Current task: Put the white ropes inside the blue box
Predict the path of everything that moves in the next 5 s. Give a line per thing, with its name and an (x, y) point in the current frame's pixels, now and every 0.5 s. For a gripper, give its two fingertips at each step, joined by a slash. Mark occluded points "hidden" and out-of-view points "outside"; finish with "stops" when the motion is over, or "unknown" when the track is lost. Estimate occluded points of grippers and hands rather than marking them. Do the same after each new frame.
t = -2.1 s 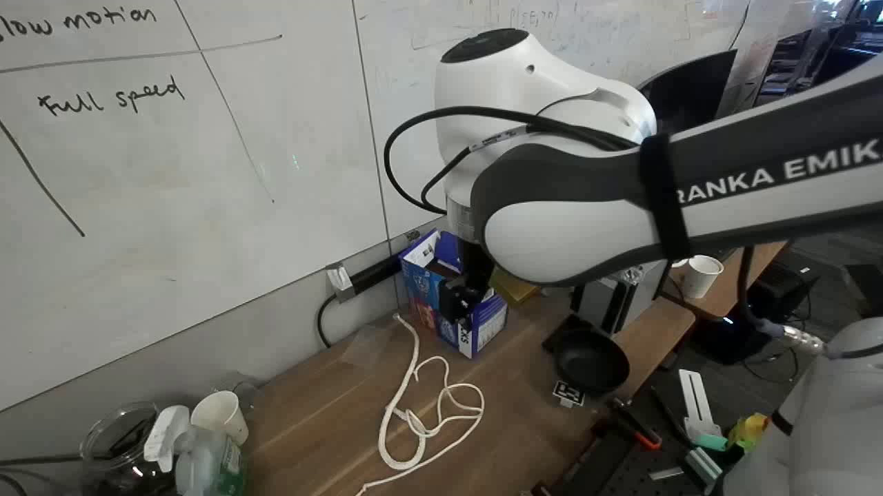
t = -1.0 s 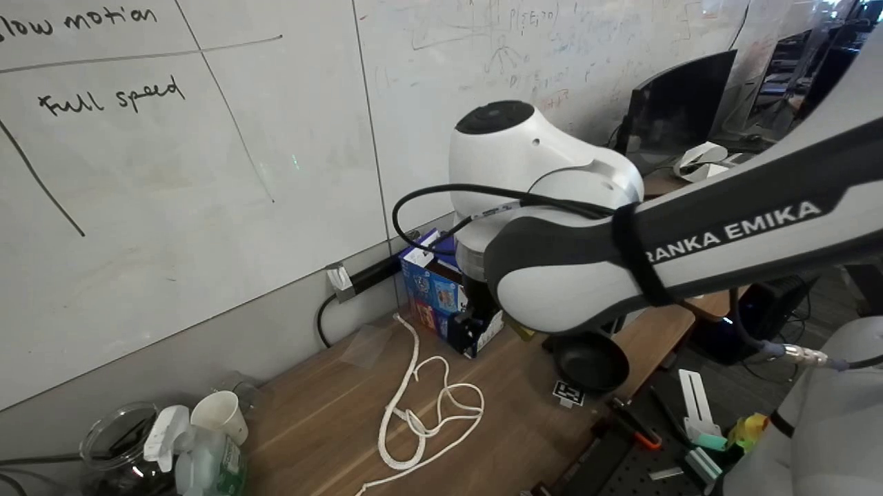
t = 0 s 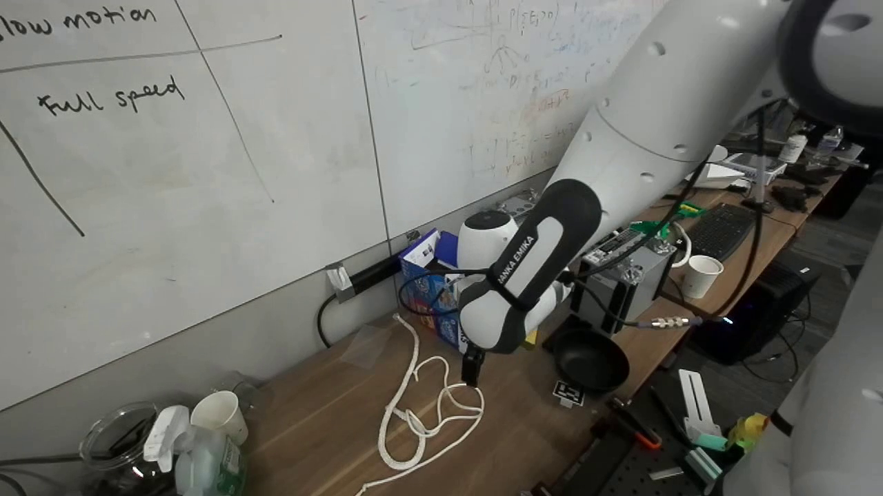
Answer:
gripper: (483, 350)/(473, 383) (473, 367)/(465, 400) (476, 377)/(471, 410) (474, 386)/(469, 419) (473, 392)/(470, 425) (472, 392)/(468, 425) (472, 391)/(468, 424) (471, 391)/(467, 423) (467, 398)/(465, 413) (467, 403)/(466, 408) (469, 401)/(467, 405)

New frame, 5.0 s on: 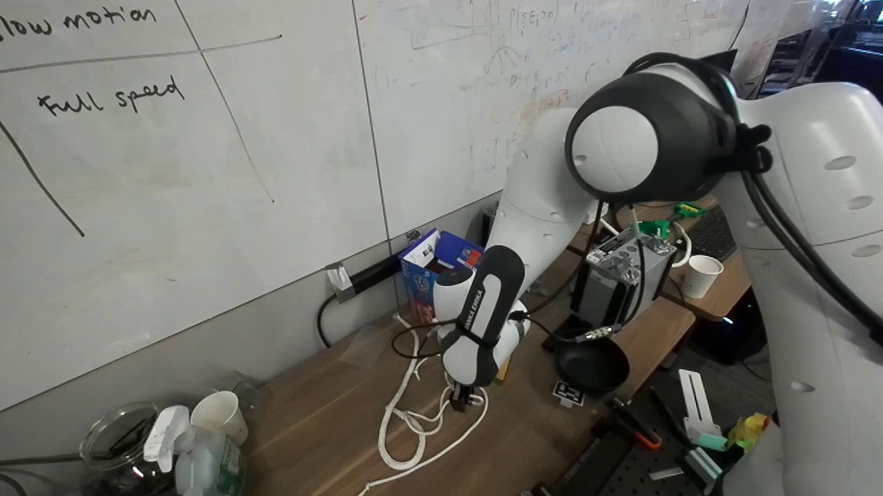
thin white rope: (441, 415) (448, 394) (453, 354) (448, 315) (458, 302) (458, 317) (457, 331) (454, 350) stops
gripper: (469, 401)/(467, 405) (462, 347)/(459, 351) (462, 263)/(458, 266) (467, 188)/(461, 190) (488, 173)/(483, 175) (494, 213)/(489, 215) (488, 241)/(484, 243) (492, 244)/(474, 250) (493, 242)/(458, 252) (478, 285)/(438, 295) (469, 359)/(424, 365)

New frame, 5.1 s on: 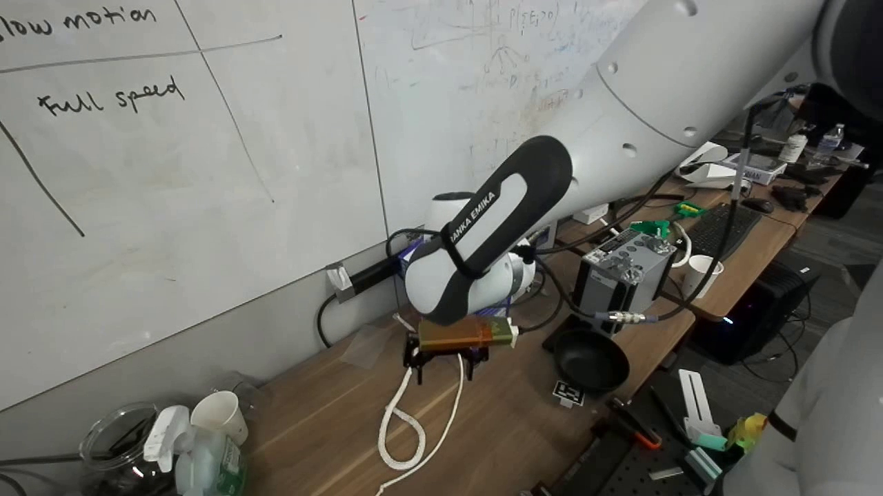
gripper: (468, 374)/(422, 379) (473, 427)/(428, 429) (476, 430)/(435, 428) (470, 427)/(431, 421) (470, 429)/(433, 423) (472, 430)/(434, 423) (471, 431)/(434, 423) (469, 429)/(432, 420) (468, 428)/(432, 419) (464, 427)/(433, 419) (452, 425)/(443, 422)

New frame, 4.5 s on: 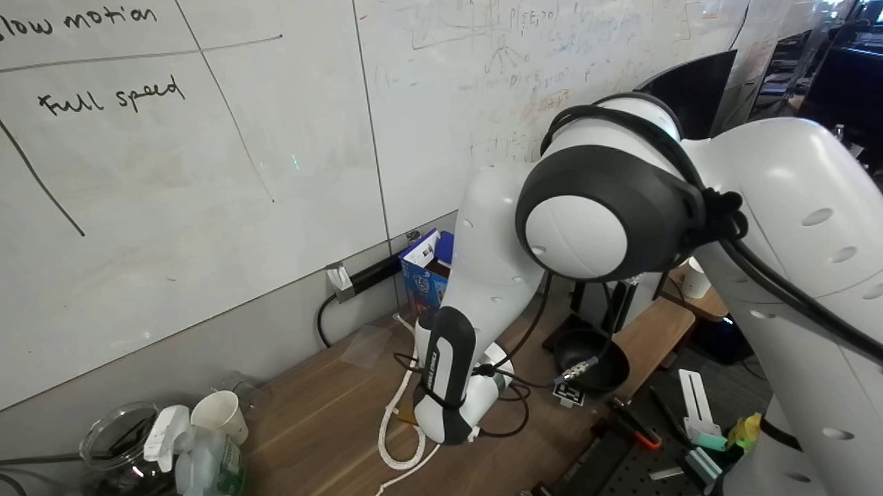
thin white rope: (453, 357) (453, 356) (453, 355) (448, 347) (446, 324) (451, 302) (461, 286) (470, 270) (471, 278) (468, 282) (468, 285)
gripper: (463, 427)/(434, 419) (452, 425)/(444, 422) (453, 419)/(448, 418) (451, 389)/(446, 388) (438, 337)/(433, 336) (455, 258)/(450, 258) (463, 195)/(457, 194) (478, 201)/(472, 201) (479, 228)/(474, 227) (474, 241)/(469, 241) (474, 250)/(469, 250)

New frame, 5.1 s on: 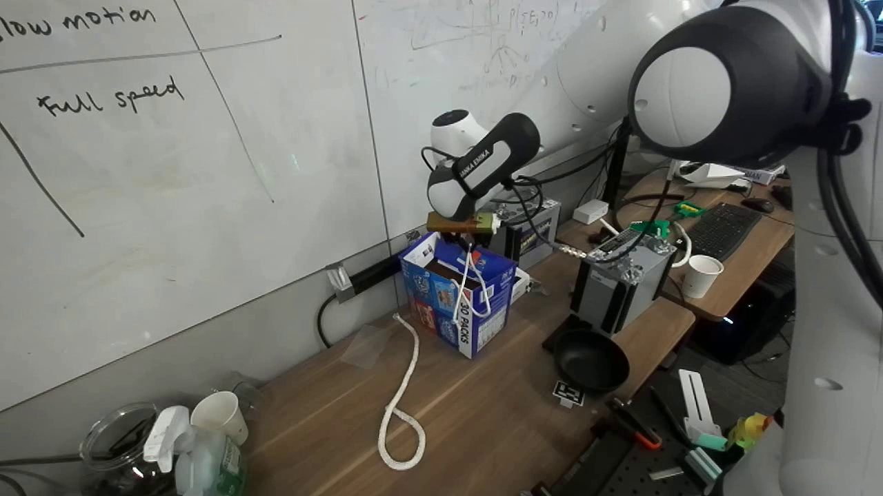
gripper: (474, 251)/(469, 251) (472, 255)/(467, 255) (475, 258)/(460, 258) (483, 253)/(450, 253) (486, 257)/(448, 260) (504, 288)/(463, 295) (518, 304)/(481, 318) (512, 300)/(477, 313) (507, 297)/(473, 308) (502, 298)/(468, 308) (490, 302)/(463, 309)

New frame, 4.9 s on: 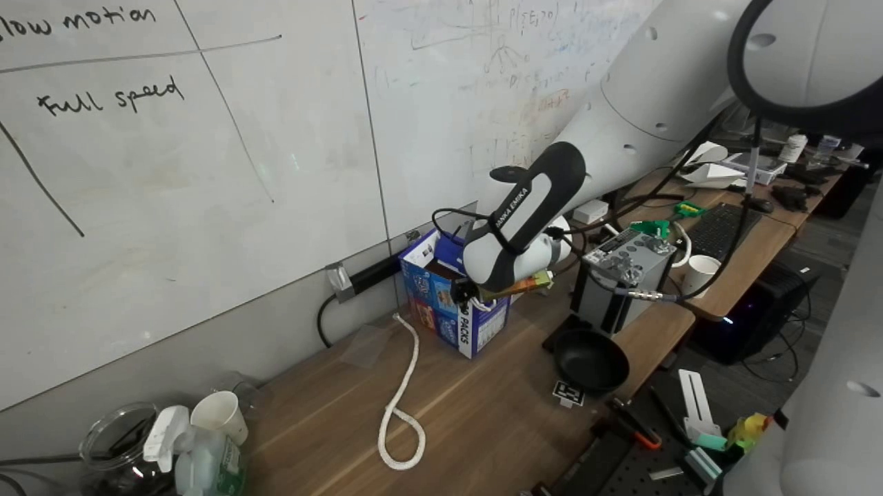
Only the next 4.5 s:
thin white rope: (470, 295) (469, 295) (467, 285) (465, 274) hidden hidden hidden hidden hidden hidden
gripper: (493, 301)/(463, 309) (474, 299)/(464, 301) (460, 274)/(459, 274) (461, 253)/(460, 253) (470, 256)/(466, 256) (481, 259)/(459, 260) (475, 266)/(441, 271) (451, 309)/(413, 320) (442, 353)/(403, 369) (436, 373)/(399, 387)

